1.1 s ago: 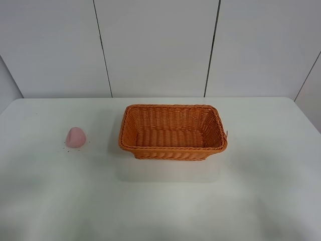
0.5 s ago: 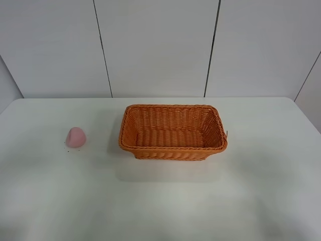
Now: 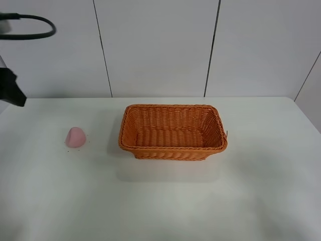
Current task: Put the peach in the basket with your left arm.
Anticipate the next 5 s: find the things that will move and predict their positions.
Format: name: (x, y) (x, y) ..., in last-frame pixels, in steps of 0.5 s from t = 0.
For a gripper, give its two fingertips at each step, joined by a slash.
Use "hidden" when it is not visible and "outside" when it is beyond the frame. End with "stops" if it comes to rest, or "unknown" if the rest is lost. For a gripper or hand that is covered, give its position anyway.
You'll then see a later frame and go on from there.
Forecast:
pink peach: (76, 138) (76, 138) (76, 138) (75, 137) (72, 129) (79, 101) (116, 98) (151, 118) (163, 133) (161, 136) (161, 137)
black gripper: (0, 106)/(23, 106) (46, 112)/(72, 113) (59, 132)/(83, 132) (65, 137)/(83, 138) (70, 127)/(74, 129) (77, 99)/(81, 101) (114, 96)/(118, 99) (150, 116)/(153, 120) (159, 128)/(170, 135) (146, 116)/(168, 126) (131, 95)/(153, 104)

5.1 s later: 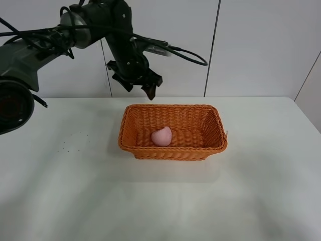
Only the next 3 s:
black gripper: (129, 91)/(151, 100) (70, 95)/(93, 98) (50, 102)/(76, 103) (19, 128)/(45, 129) (0, 187)/(10, 188) outside outside

